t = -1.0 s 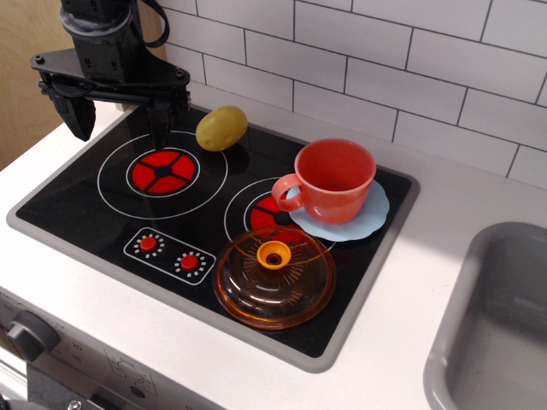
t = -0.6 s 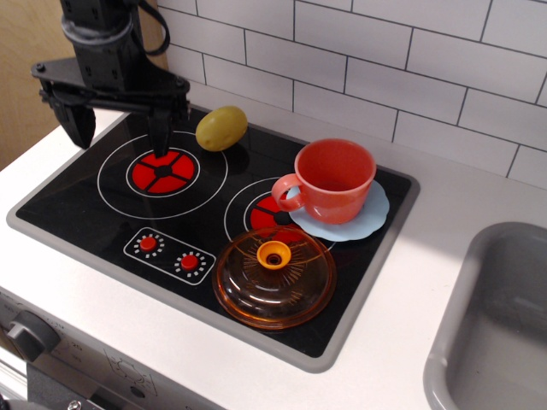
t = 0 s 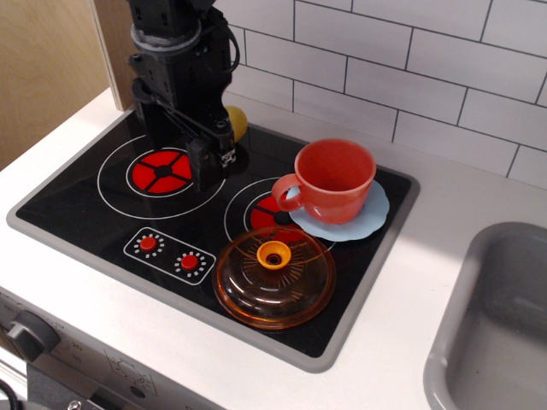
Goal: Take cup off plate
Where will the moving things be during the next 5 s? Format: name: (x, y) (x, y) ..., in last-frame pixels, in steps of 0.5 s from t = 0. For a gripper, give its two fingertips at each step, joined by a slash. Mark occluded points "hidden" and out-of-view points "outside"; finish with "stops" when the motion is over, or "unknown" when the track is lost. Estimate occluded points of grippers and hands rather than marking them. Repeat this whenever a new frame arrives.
red cup: (330, 181) (330, 181) (330, 181) (330, 181) (330, 181) (324, 162) (272, 116) (165, 117) (107, 128) (106, 142) (106, 145)
black gripper: (157, 149)/(202, 190) (200, 155)/(238, 198) (242, 161)/(273, 206) (256, 179)/(277, 208) (270, 196)/(281, 211) (263, 179)/(273, 192) (208, 137)/(217, 149) (103, 138)/(113, 151) (46, 150)/(56, 163) (50, 165)/(58, 179) (45, 152)/(75, 190)

